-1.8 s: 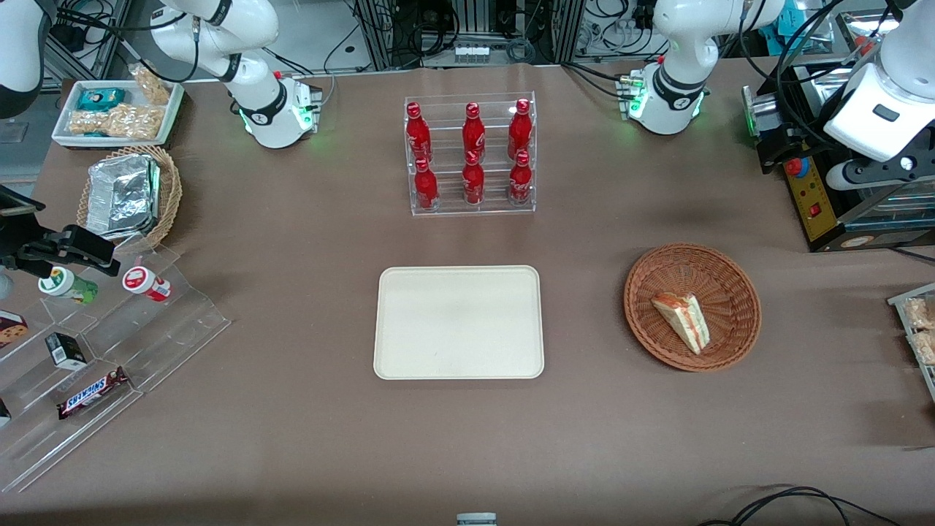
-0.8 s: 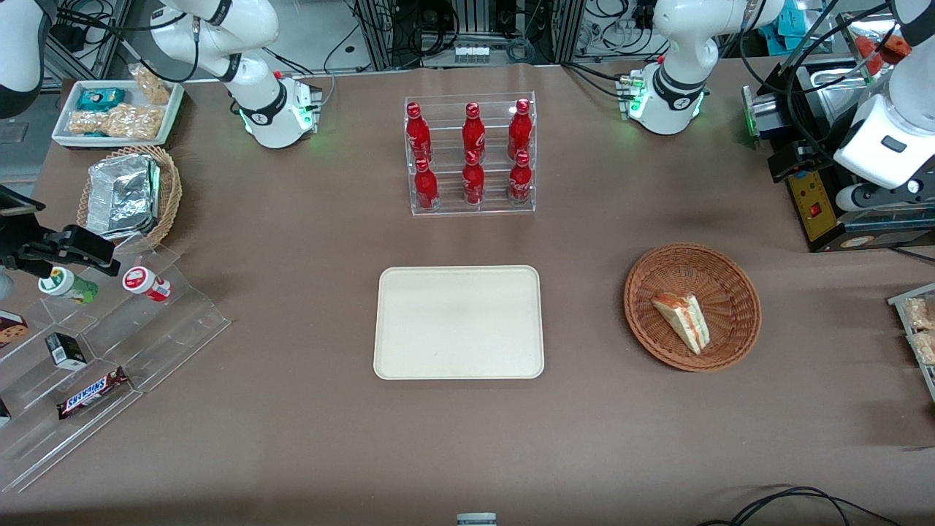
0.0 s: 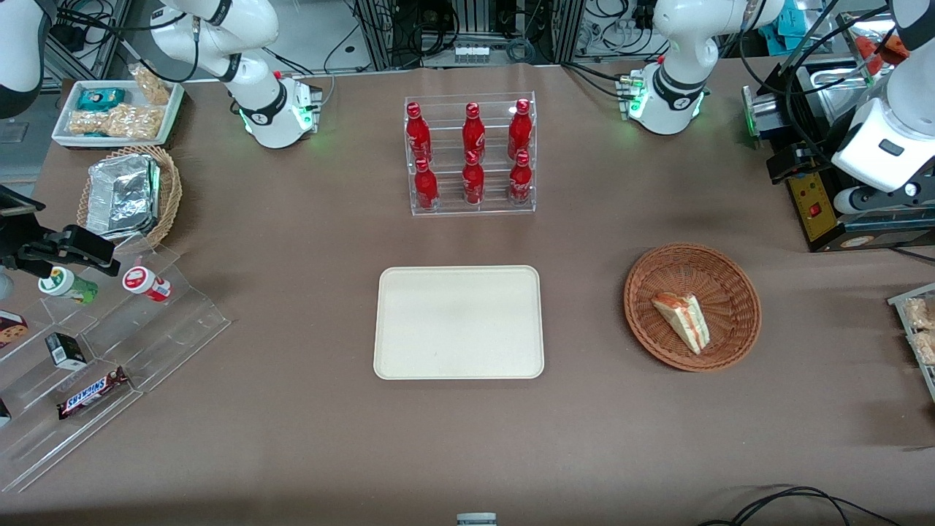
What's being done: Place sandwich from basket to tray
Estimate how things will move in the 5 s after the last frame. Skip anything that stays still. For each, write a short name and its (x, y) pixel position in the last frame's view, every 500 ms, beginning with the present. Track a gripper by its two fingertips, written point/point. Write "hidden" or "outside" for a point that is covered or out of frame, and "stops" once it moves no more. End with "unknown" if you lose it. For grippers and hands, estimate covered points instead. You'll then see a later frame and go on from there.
gripper: (775, 179)/(838, 168) (777, 178)/(840, 167) (769, 168)/(832, 158) (769, 165)/(833, 156) (769, 166)/(833, 156) (766, 166)/(830, 157) (764, 168)/(828, 159) (764, 168)/(828, 160) (757, 181)/(817, 173) (738, 225)/(790, 212) (725, 270)/(769, 251)

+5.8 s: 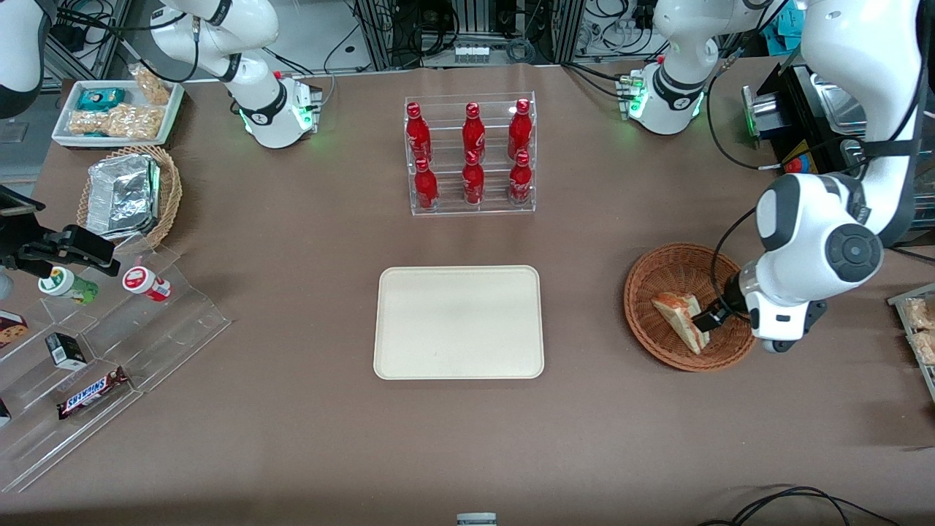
triangular sandwich: (682, 320) (682, 320) (682, 321) (677, 307) (609, 285) (506, 291) (464, 311) (461, 314) stops
gripper: (697, 321)/(726, 293) (677, 326)/(704, 299) (665, 324)/(687, 302) (684, 302)/(691, 295) (606, 259)/(613, 256) (481, 269)/(488, 268) (460, 298)/(467, 296) (454, 300)/(466, 298) (447, 304)/(471, 300) (454, 291)/(496, 280) (580, 245)/(630, 224)

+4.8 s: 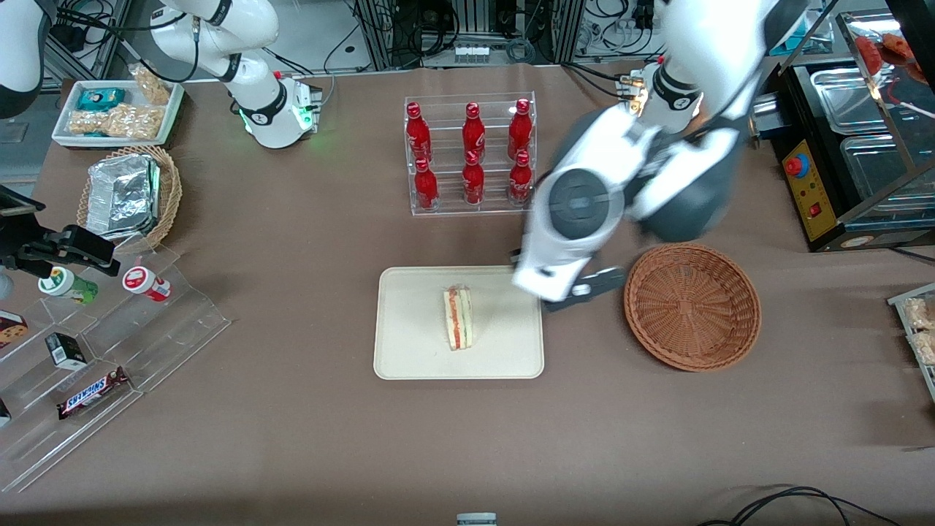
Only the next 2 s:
gripper: (533, 261)/(580, 242) (682, 212)/(736, 189) (779, 181)/(837, 167) (772, 175)/(831, 161) (762, 173)/(822, 158)

